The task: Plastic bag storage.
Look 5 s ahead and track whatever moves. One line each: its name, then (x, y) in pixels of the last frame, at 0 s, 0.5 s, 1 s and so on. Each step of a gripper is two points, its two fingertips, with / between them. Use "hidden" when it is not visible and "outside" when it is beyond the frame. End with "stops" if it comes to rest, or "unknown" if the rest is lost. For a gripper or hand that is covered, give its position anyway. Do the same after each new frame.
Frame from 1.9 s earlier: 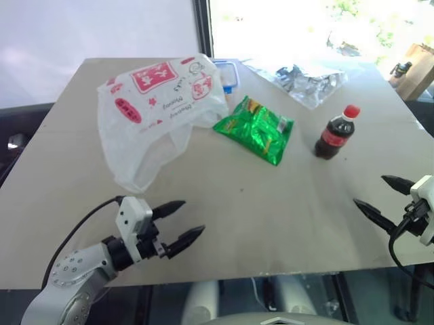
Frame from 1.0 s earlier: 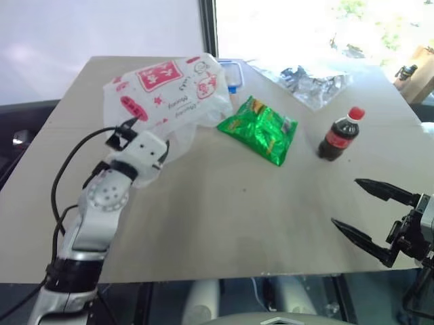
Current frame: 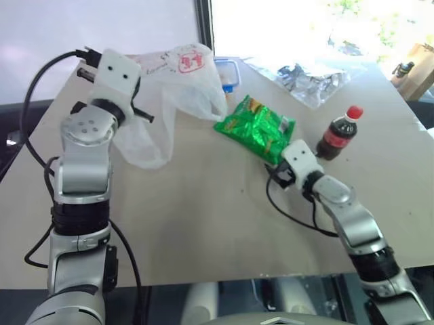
white plastic bag with red print: (161, 98) (165, 100) (163, 96) (161, 92) (169, 96) (182, 106) (195, 116) (200, 127) (200, 136) (186, 149) (186, 157)
green snack packet: (258, 129) (259, 128) (252, 131) (244, 135) (245, 148) (251, 139) (257, 130) (237, 129) (209, 142) (176, 156) (189, 169)
left gripper: (134, 73)/(140, 76) (138, 74)/(143, 77) (140, 71)/(146, 74) (142, 68)/(148, 70) (166, 78)/(172, 81) (193, 98)/(198, 101) (219, 118)/(224, 122) (235, 120)/(240, 123) (235, 122)/(240, 125) (219, 121)/(224, 123) (207, 129)/(212, 132)
right gripper: (264, 165)/(285, 149) (266, 156)/(278, 148) (268, 160)/(277, 153) (270, 164)/(275, 159) (278, 174)/(281, 170) (281, 163)/(284, 159) (285, 152)/(288, 148) (266, 145)/(270, 141) (241, 146)/(245, 141) (212, 150)/(217, 137) (250, 145)/(257, 116)

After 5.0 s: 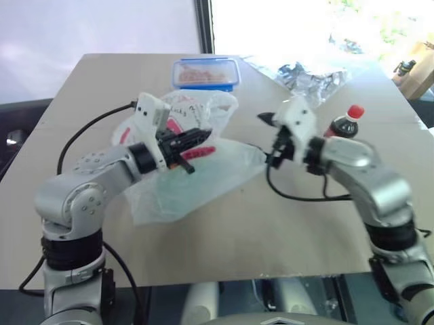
white plastic bag with red print: (186, 157) (191, 160) (192, 162) (192, 161) (191, 157) (192, 138) (196, 135) (198, 141) (199, 143) (200, 145) (202, 146)
green snack packet: (189, 169) (194, 172) (199, 174) (199, 173) (198, 171) (192, 155) (196, 148) (199, 146) (201, 145) stops
cola bottle with red cap: (339, 133) (338, 133) (336, 133) (339, 131) (324, 124) (269, 135) (224, 152) (203, 161) hidden hidden hidden
left gripper: (207, 129)/(212, 132) (229, 123)/(235, 126) (235, 122)/(240, 125) (229, 120)/(235, 123) (227, 109)/(231, 112) (237, 75)/(242, 79) (222, 84)/(227, 87) (210, 105)/(215, 109) (208, 103)/(212, 106) (206, 101)/(210, 103) (204, 104)/(209, 107)
right gripper: (250, 145)/(257, 116) (298, 123)/(333, 100) (320, 142)/(342, 127) (324, 139)/(344, 130) (309, 135)/(332, 124) (251, 144)/(278, 127) (217, 166)/(234, 141) (205, 171)/(216, 145) (213, 154)/(228, 131) (221, 137)/(240, 118) (250, 125)/(268, 109)

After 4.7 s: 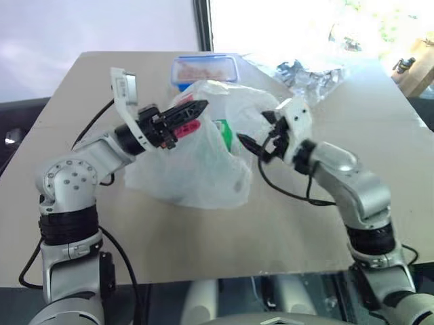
white plastic bag with red print: (200, 146) (203, 147) (213, 145) (249, 134) (256, 136) (258, 140) (259, 144) (257, 140) (272, 100) (297, 53) (281, 145)
green snack packet: (203, 144) (205, 144) (214, 143) (249, 134) (261, 137) (264, 140) (266, 143) (268, 144) (282, 113) (307, 74) (297, 154)
left gripper: (204, 100)/(208, 103) (204, 107)/(209, 110) (207, 105)/(212, 108) (216, 67)/(223, 73) (227, 89)/(232, 97) (252, 138)/(249, 148) (273, 176)/(267, 186) (274, 142)/(276, 147) outside outside (201, 108)/(203, 113)
right gripper: (237, 134)/(261, 112) (259, 118)/(272, 106) (286, 97)/(290, 93) (331, 56)/(335, 51) (333, 63)/(338, 58) (328, 70)/(332, 65) (324, 76)/(328, 71) (332, 78)/(336, 73) outside outside (354, 157)/(357, 152)

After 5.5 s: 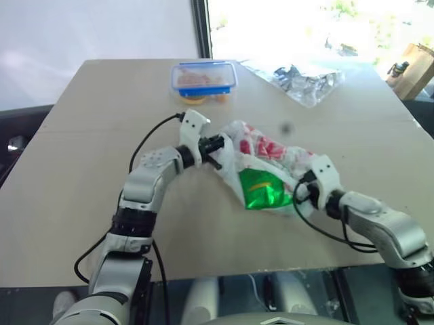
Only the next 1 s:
white plastic bag with red print: (264, 168) (266, 146) (266, 167)
green snack packet: (266, 183) (270, 150) (268, 173)
left gripper: (224, 137)/(226, 142) (202, 116)/(205, 121) (195, 160)/(197, 163)
right gripper: (296, 187)/(300, 182) (315, 150)/(319, 146) (314, 217)/(340, 194)

